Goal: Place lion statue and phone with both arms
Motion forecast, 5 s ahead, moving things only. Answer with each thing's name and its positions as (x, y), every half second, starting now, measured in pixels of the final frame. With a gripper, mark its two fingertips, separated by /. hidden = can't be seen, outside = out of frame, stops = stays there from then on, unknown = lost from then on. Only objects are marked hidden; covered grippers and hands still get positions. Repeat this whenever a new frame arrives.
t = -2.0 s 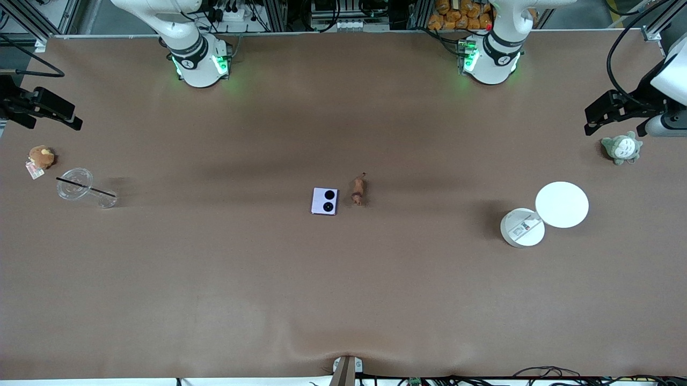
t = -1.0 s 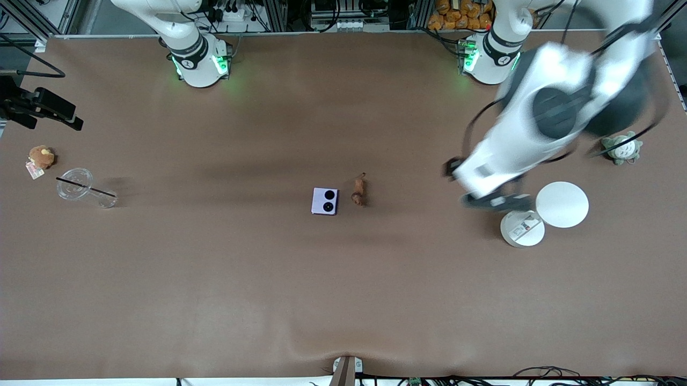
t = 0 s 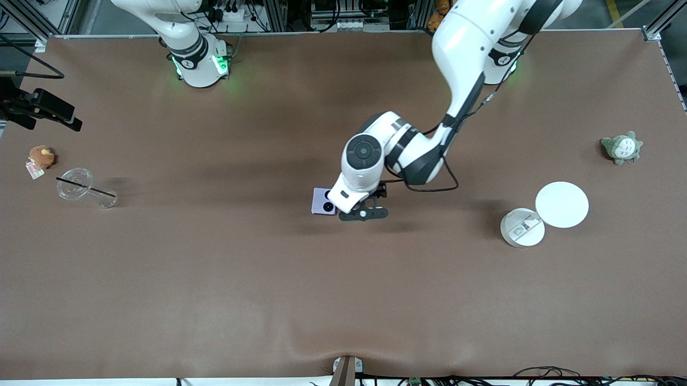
lavender flip phone: (324, 200) (324, 200) (324, 200) (324, 200) (324, 200) (324, 200) (324, 200) (324, 200) hidden hidden (223, 223)
robot's left gripper: (344, 201)/(373, 199) (345, 201)/(365, 198) (356, 207)/(367, 206) (413, 233)/(425, 232) (459, 230)/(471, 230) (475, 230)/(487, 230) (474, 232)/(486, 231) (477, 236)/(489, 236) (482, 236)/(493, 236) (479, 236)/(502, 236) (500, 230)/(535, 228)
robot's right gripper: (38, 126)/(80, 128) (44, 137)/(86, 139) (118, 179)/(153, 176) (160, 211)/(192, 208) (259, 212)/(290, 210) (295, 215)/(323, 213) (305, 207)/(333, 209) (308, 208)/(335, 211) (311, 206)/(335, 210) (303, 212)/(327, 216) (198, 236)/(225, 240)

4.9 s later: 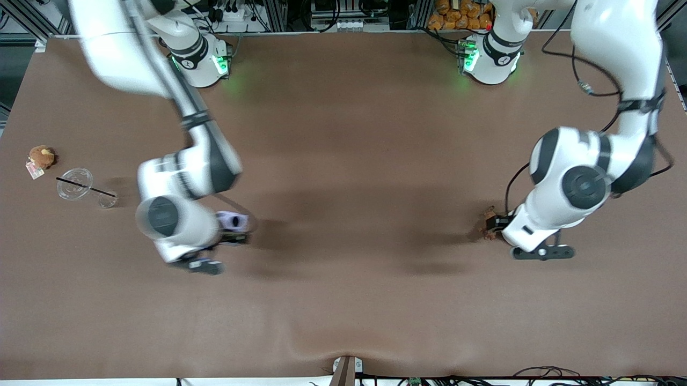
lavender flip phone: (233, 224) (145, 216) (130, 205) stops
robot's left gripper: (495, 231)/(530, 229) (534, 211)/(578, 207) (569, 169)/(617, 162) (590, 145)/(638, 139) (592, 125)/(636, 119) (579, 119)/(624, 114) (580, 118)/(625, 113) (580, 118)/(626, 113) (584, 118)/(629, 113) (588, 119)/(633, 112) (590, 119)/(635, 112)
robot's right gripper: (214, 234)/(240, 239) (134, 226)/(157, 224) (121, 213)/(143, 211) (116, 208)/(141, 207) (115, 209)/(140, 208) (111, 215)/(137, 214) (118, 230)/(147, 225) (129, 229)/(158, 227) (134, 211)/(166, 213) (93, 174)/(131, 174) (58, 124)/(99, 119)

